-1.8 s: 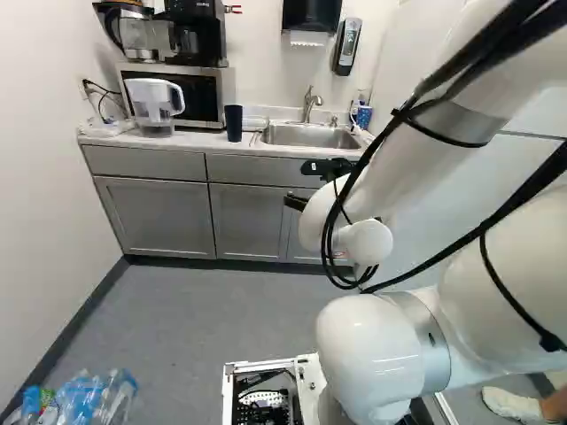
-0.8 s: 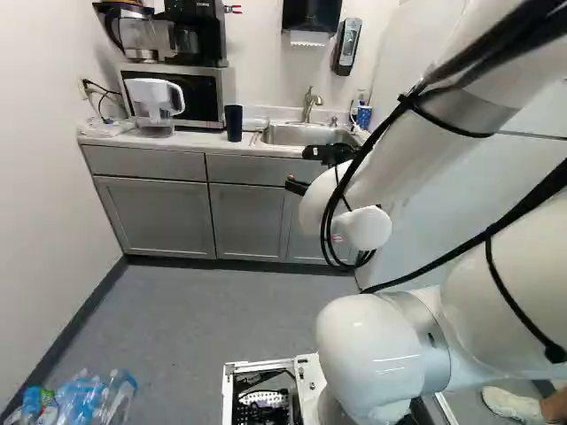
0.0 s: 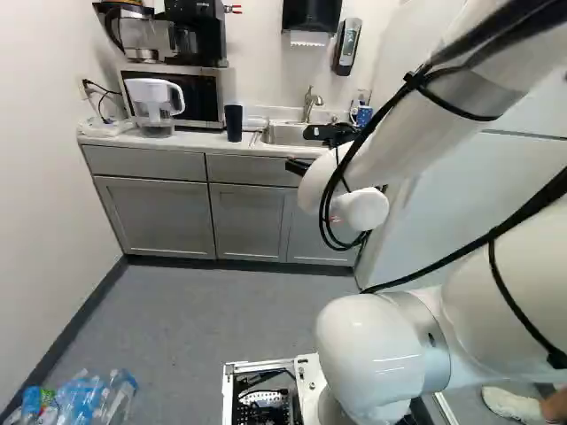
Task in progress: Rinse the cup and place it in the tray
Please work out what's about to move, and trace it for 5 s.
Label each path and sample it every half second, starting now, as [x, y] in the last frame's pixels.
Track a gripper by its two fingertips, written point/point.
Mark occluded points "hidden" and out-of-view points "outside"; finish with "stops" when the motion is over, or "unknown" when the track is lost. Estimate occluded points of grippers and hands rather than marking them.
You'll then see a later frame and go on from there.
black robot gripper: [287, 164]/[343, 167] [287, 151]/[343, 155] [287, 141]/[343, 145] [287, 131]/[343, 134] [287, 122]/[343, 126] [286, 114]/[342, 118] [286, 107]/[342, 111] [286, 101]/[342, 104] [286, 92]/[342, 96] [286, 87]/[342, 91] [286, 87]/[342, 90]

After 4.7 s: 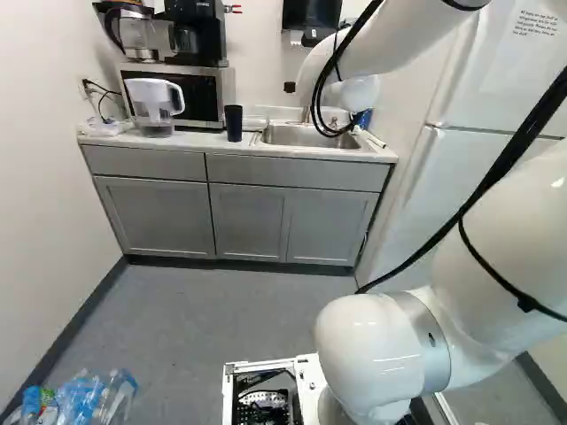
dark plastic cup: [234, 123] [234, 123] [232, 124] [229, 125] [221, 129] [212, 133] [206, 137] [211, 140] [211, 142] stops

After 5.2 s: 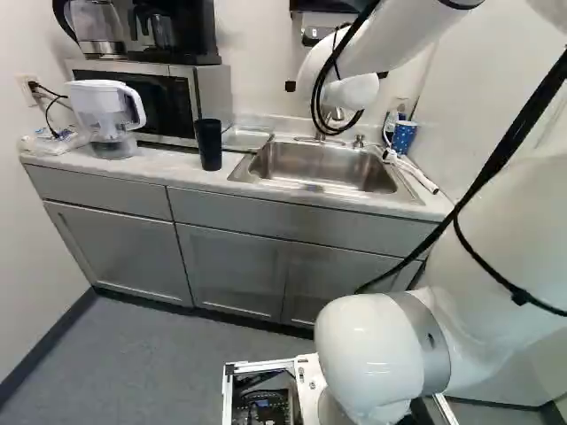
black robot gripper: [287, 86]/[342, 89] [290, 87]/[341, 90] [291, 89]/[340, 93] [293, 91]/[339, 95] [294, 93]/[339, 96] [294, 93]/[337, 97] [293, 93]/[335, 97] [292, 92]/[334, 95] [293, 90]/[335, 94] [296, 92]/[340, 95] [303, 95]/[348, 99]

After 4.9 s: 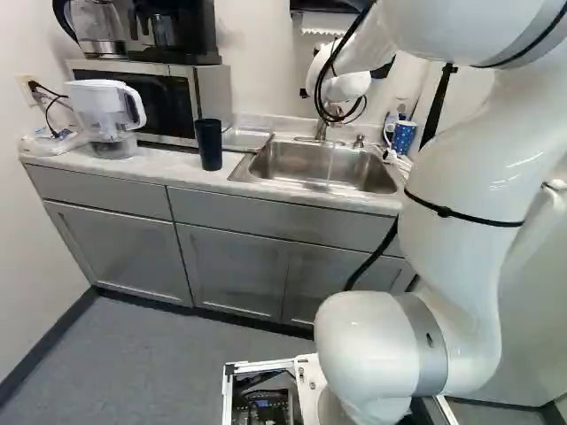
black robot gripper: [301, 93]/[346, 97] [308, 102]/[355, 106] [315, 123]/[362, 127] [320, 147]/[367, 154] [318, 151]/[364, 157] [305, 151]/[353, 157] [291, 152]/[339, 158] [276, 151]/[325, 157] [261, 152]/[313, 157] [247, 153]/[299, 156] [230, 155]/[285, 154]

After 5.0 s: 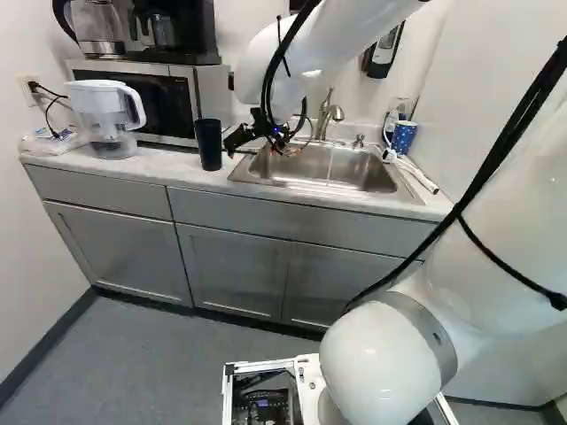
black robot gripper: [230, 155]/[285, 154] [215, 158]/[270, 153] [206, 158]/[260, 158] [197, 156]/[252, 158] [190, 154]/[246, 157] [187, 152]/[244, 156] [186, 152]/[242, 154] [185, 149]/[242, 152] [185, 148]/[240, 151] [190, 147]/[232, 150] [195, 145]/[223, 147]

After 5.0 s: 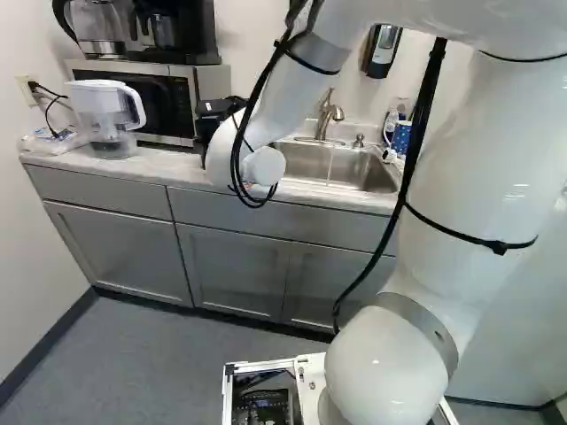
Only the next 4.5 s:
dark plastic cup: [209, 144] [217, 135] [233, 127] [248, 123] [263, 121] [276, 124] [290, 134] hidden hidden hidden
black robot gripper: [195, 145]/[223, 147] [203, 135]/[231, 138] [219, 125]/[247, 128] [233, 120]/[262, 124] [248, 116]/[277, 120] [261, 119]/[291, 122] [275, 128]/[304, 132] [288, 138]/[316, 142] [300, 146]/[329, 150] [312, 149]/[340, 152]

